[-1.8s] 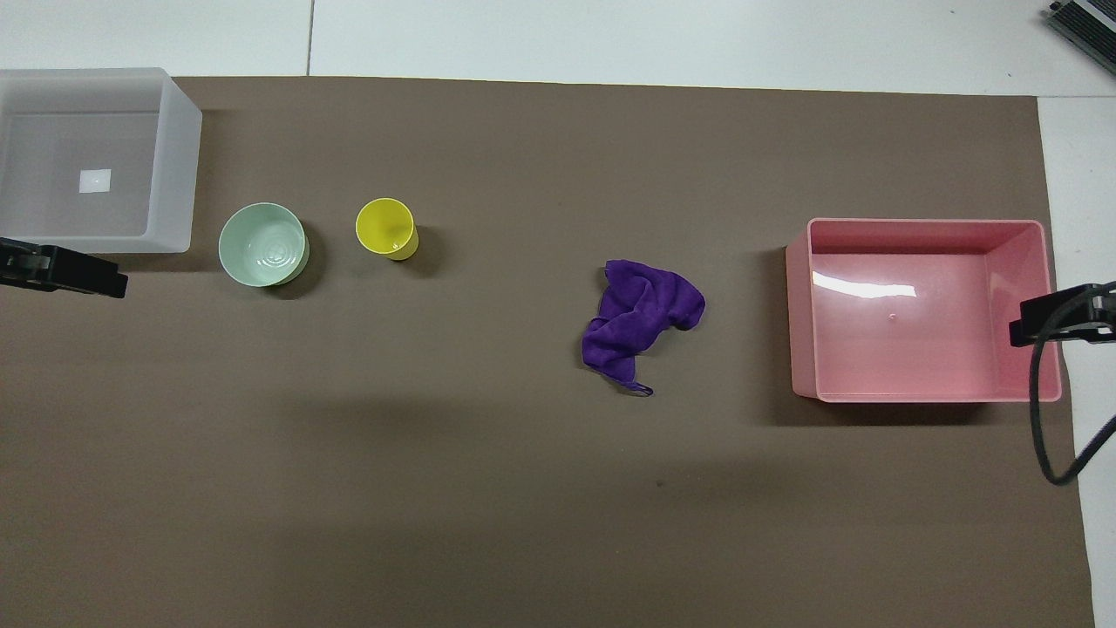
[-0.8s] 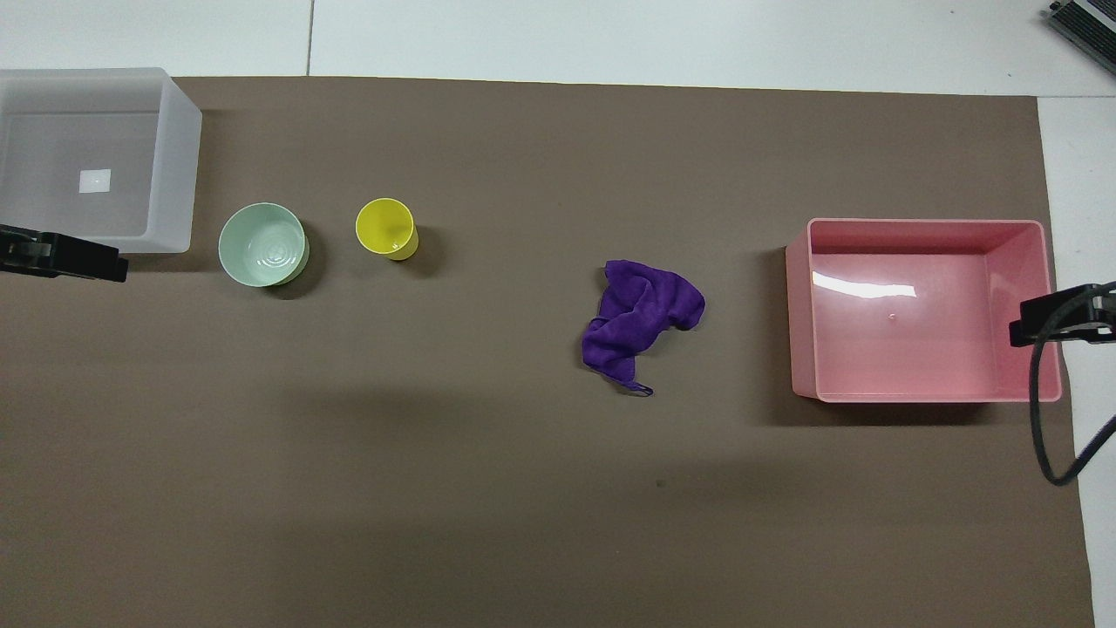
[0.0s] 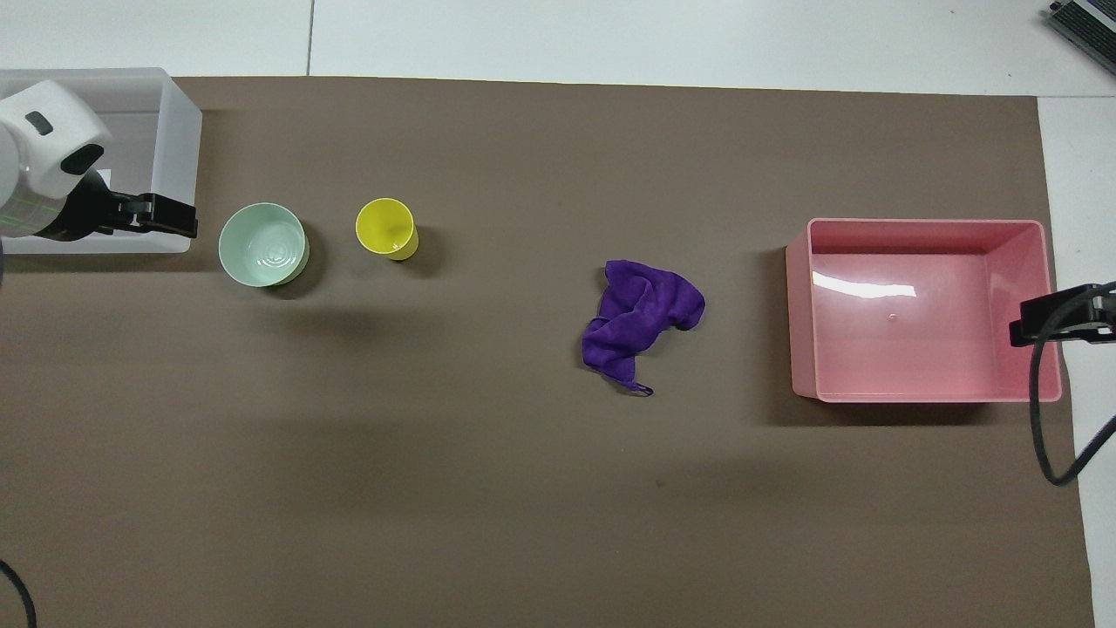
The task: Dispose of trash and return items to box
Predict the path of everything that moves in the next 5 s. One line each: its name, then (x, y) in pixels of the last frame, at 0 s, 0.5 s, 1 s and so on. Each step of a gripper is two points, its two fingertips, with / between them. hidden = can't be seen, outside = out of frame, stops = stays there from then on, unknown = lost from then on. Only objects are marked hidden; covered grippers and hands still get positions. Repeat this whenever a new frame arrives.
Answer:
pale green bowl: (263, 244) (263, 244) (263, 244) (264, 244) (264, 244) (183, 188) (113, 156) (64, 139) (94, 165) (94, 179) (94, 181)
purple cloth: (640, 321) (640, 321) (640, 321) (640, 321) (640, 321) (640, 321) (640, 321) (639, 322) (640, 323) (665, 310) (788, 276)
robot's left gripper: (186, 227)/(107, 224) (225, 228)/(155, 226) (254, 237)/(191, 236) (247, 246)/(209, 247) (226, 245)/(223, 245) (137, 191)/(134, 191) (39, 140)/(36, 141) (12, 146)/(9, 146) (49, 173)/(46, 173) (73, 160)/(26, 162) (133, 136)/(61, 129)
robot's right gripper: outside/(1015, 336) (1111, 344)/(1010, 335) (1094, 314)/(996, 304) (951, 302)/(863, 297) (756, 274)/(684, 273) (684, 274)/(622, 276) (671, 303)/(612, 308) (662, 316)/(630, 319) (653, 323)/(651, 323) (686, 297)/(684, 298) (831, 255)/(828, 255)

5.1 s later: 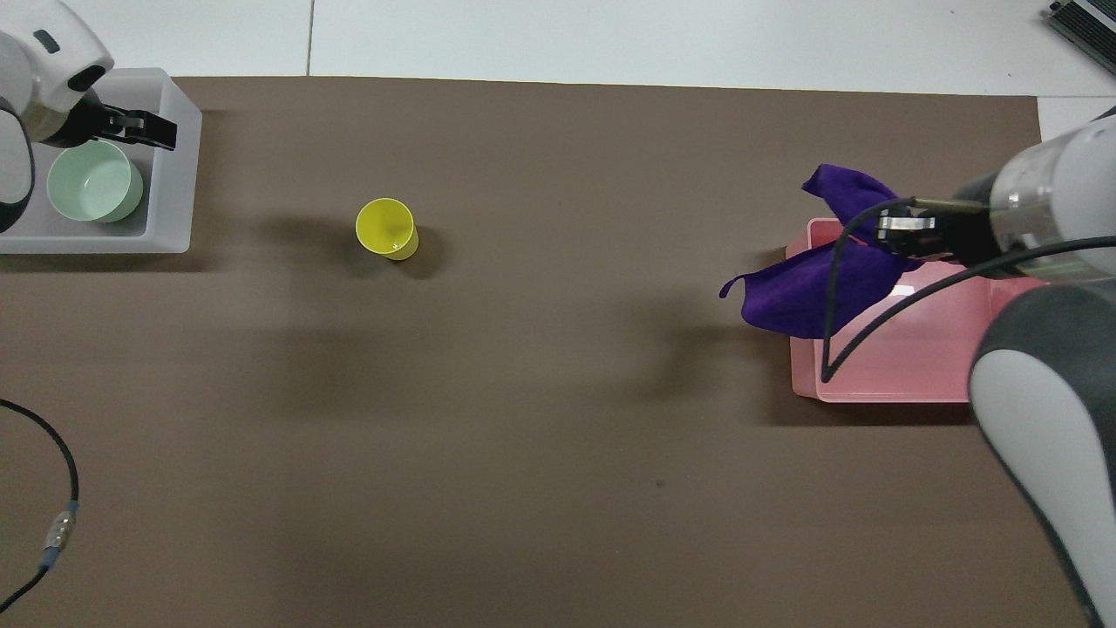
yellow cup: (387, 229) (387, 229) (387, 228) (368, 217) (271, 177) (121, 142) (71, 151) (76, 158) (83, 161) stops
purple cloth: (830, 265) (954, 280) (913, 324) (896, 323) stops
robot's left gripper: (163, 139)/(91, 130) (317, 190)/(255, 179) (382, 223)/(328, 216) (367, 226)/(364, 226) (263, 184)/(260, 185) (94, 146)/(91, 147) (37, 155)/(33, 155) (52, 163)/(48, 164) (68, 156)/(28, 161) (119, 141)/(41, 133) (179, 216)/(95, 195)
robot's right gripper: (887, 251)/(884, 251) (1028, 262)/(1025, 262) (963, 314)/(961, 314) (892, 311)/(888, 311) (928, 304)/(881, 303) (952, 304)/(879, 295) (1021, 305)/(933, 290) (1091, 319)/(991, 303) (1082, 322)/(983, 308) (1090, 321)/(989, 310) (1091, 321)/(990, 310)

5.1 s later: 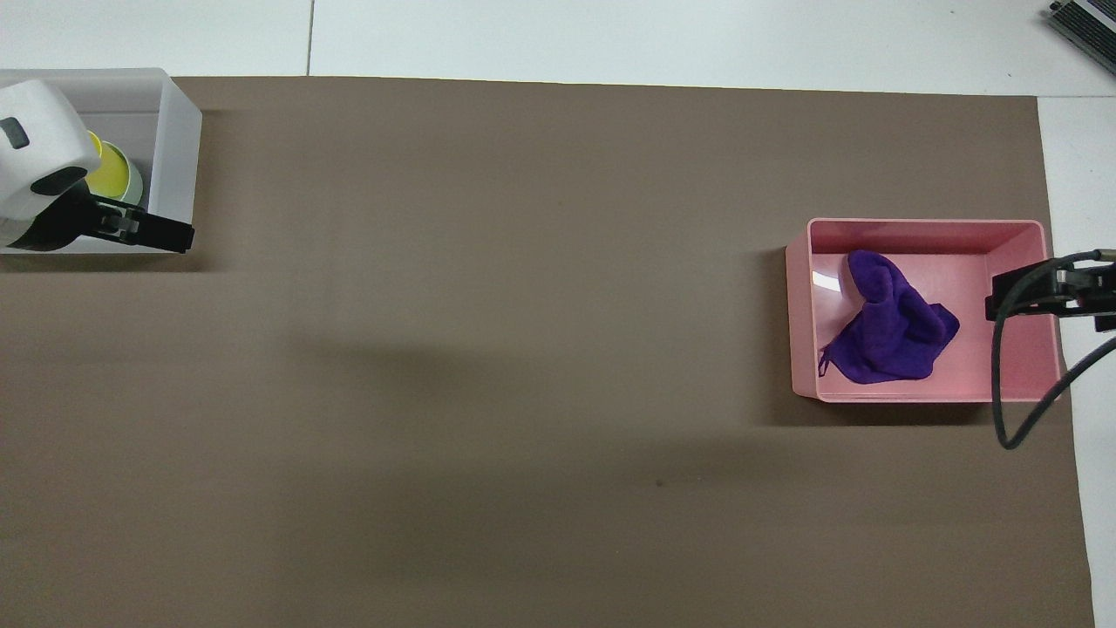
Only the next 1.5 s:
robot's left gripper: (183, 237)/(97, 216) (160, 267)/(68, 246) (129, 267)/(34, 248) (124, 270)/(28, 257)

